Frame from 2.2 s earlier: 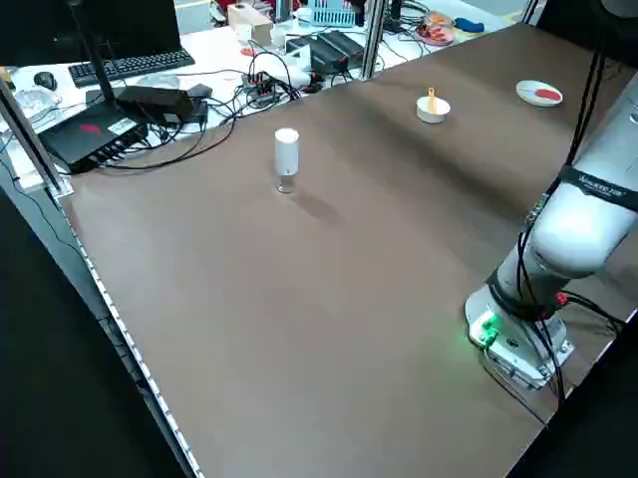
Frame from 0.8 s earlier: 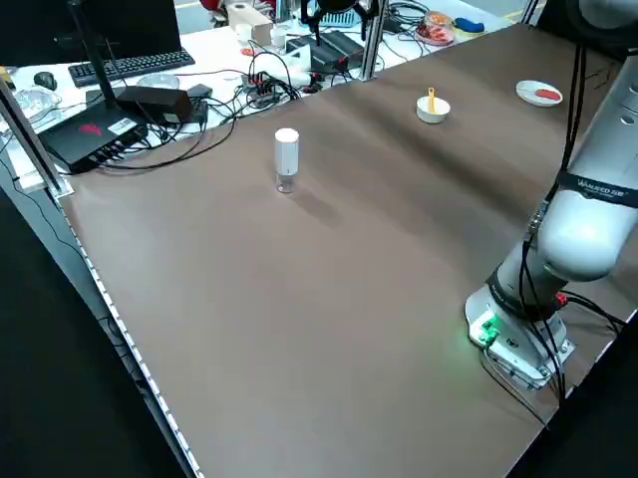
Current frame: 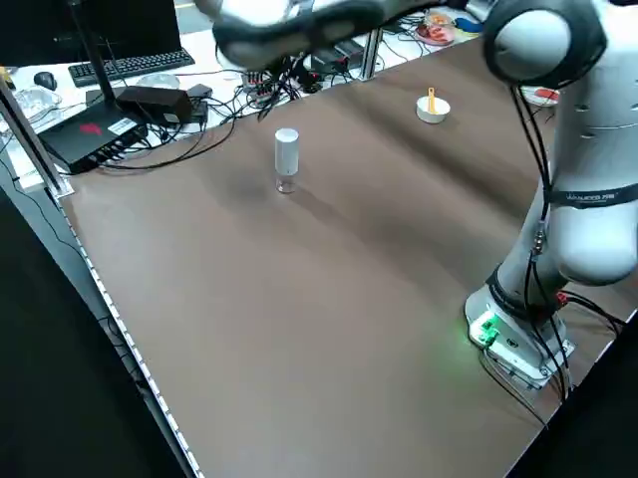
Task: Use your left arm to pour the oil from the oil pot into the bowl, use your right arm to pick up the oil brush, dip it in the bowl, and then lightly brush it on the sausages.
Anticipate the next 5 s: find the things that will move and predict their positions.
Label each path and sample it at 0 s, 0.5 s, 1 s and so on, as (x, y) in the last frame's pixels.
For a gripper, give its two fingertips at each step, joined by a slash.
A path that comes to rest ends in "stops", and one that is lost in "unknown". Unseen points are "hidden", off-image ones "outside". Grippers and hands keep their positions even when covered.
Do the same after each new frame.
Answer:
left gripper: (266, 99)/(302, 94) (274, 112)/(307, 117) (277, 126)/(309, 136) (279, 141)/(310, 154) (281, 152)/(309, 167) (285, 154)/(309, 168) (297, 136)/(316, 148) (316, 117)/(331, 126) (363, 92)/(378, 99) (410, 67)/(424, 71) (416, 66)/(429, 69)

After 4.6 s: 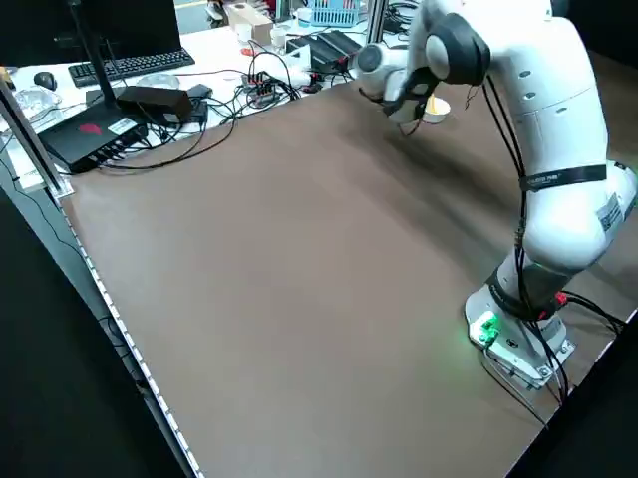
left gripper: (420, 62)/(434, 66) (415, 67)/(428, 70) (410, 72)/(423, 74) (406, 77)/(417, 77) (401, 84)/(411, 79) (397, 90)/(406, 81) (394, 95)/(403, 84) (392, 99)/(399, 87) (388, 100)/(396, 89) (382, 93)/(393, 86) (353, 79)/(367, 79)
right gripper: outside outside outside outside outside outside outside outside (457, 51)/(470, 60) (436, 70)/(449, 79) (433, 78)/(444, 85)

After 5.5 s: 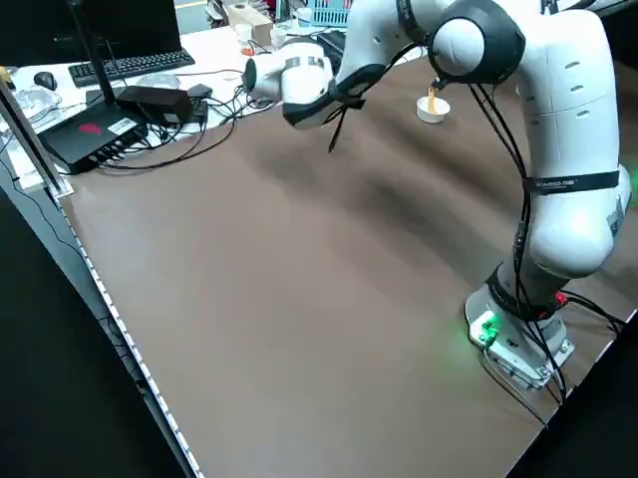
orange-handled oil brush: (432, 103) hidden hidden hidden hidden hidden hidden hidden (459, 58) hidden hidden
left gripper: (323, 65)/(339, 72) (312, 91)/(328, 99) (302, 113)/(318, 122) (295, 129)/(311, 138) (288, 146)/(305, 155) (282, 156)/(301, 166) (276, 158)/(301, 172) (272, 158)/(301, 174) (268, 154)/(298, 170) (259, 142)/(289, 154) (258, 129)/(289, 137)
right gripper: (430, 87)/(438, 92) (430, 88)/(435, 92) (430, 89)/(434, 92) (430, 88)/(434, 91) (430, 87)/(434, 90) (431, 81)/(435, 84) (431, 70)/(435, 73) (441, 55)/(445, 58) (459, 41)/(464, 44) (486, 40)/(491, 43) (512, 42)/(516, 45)

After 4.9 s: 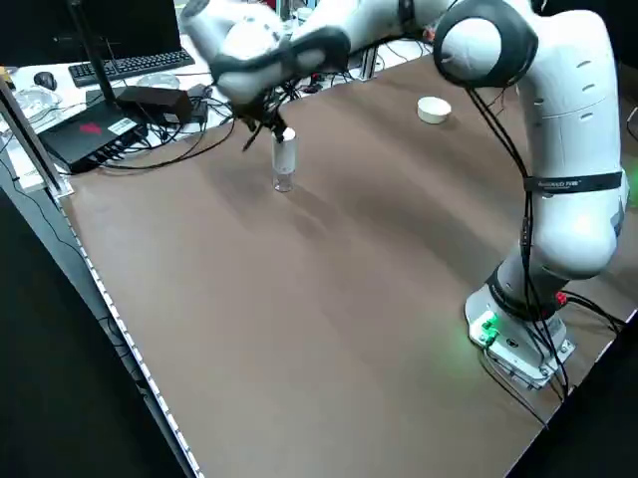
orange-handled oil brush: hidden hidden (545, 72) (536, 78) (534, 83) (528, 85) (529, 78) (535, 73) (539, 80) (540, 85) (533, 84)
left gripper: (252, 131)/(282, 140) (300, 111)/(334, 112) (340, 83)/(377, 78) (362, 51)/(400, 45) (369, 36)/(409, 31) (371, 32)/(411, 27) stops
right gripper: (510, 40)/(514, 43) (522, 54)/(525, 58) (525, 65)/(526, 69) (517, 71)/(518, 75) (517, 75)/(518, 79) (512, 77)/(513, 81) (511, 70)/(512, 74) (516, 66)/(516, 70) (520, 74)/(519, 78) (520, 79)/(519, 83) (514, 77)/(513, 81)

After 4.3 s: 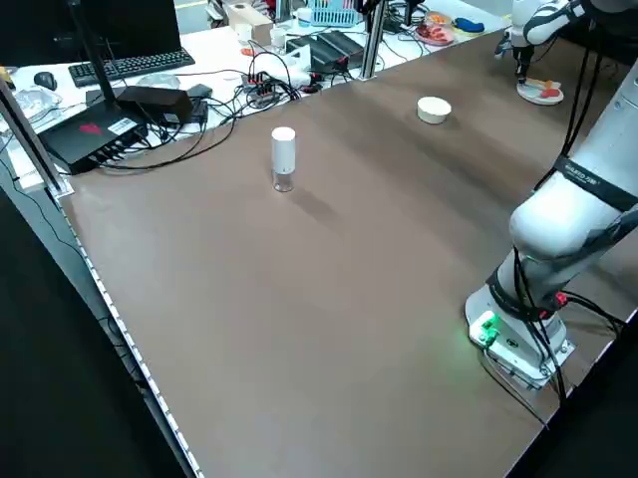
orange-handled oil brush: (542, 85) (535, 84) (528, 84) (517, 83) (493, 80) (468, 77) (448, 81) (437, 92) (437, 94) (438, 100) (438, 106)
white plate: (540, 93) (535, 92) (530, 90) stops
left gripper: (368, 31)/(408, 26) (372, 32)/(409, 27) (376, 32)/(410, 28) (379, 33)/(410, 29) (379, 34)/(409, 30) (380, 34)/(407, 31) (379, 31)/(405, 28) (374, 25)/(400, 21) (367, 24)/(394, 20) stops
right gripper: (522, 80)/(521, 84) (516, 78)/(515, 82) (510, 75)/(509, 79) (500, 73)/(501, 77) (481, 68)/(483, 71) (461, 63)/(465, 65) (445, 65)/(450, 67) (436, 75)/(441, 77) (435, 76)/(441, 79) (434, 79)/(441, 84) (432, 82)/(441, 88)

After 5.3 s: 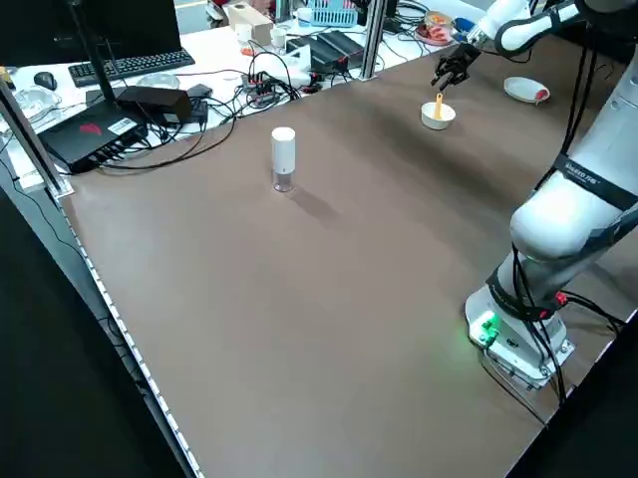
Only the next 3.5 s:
right gripper: (432, 84)/(441, 91) (466, 57)/(478, 62) (500, 31)/(515, 33) outside outside outside outside outside

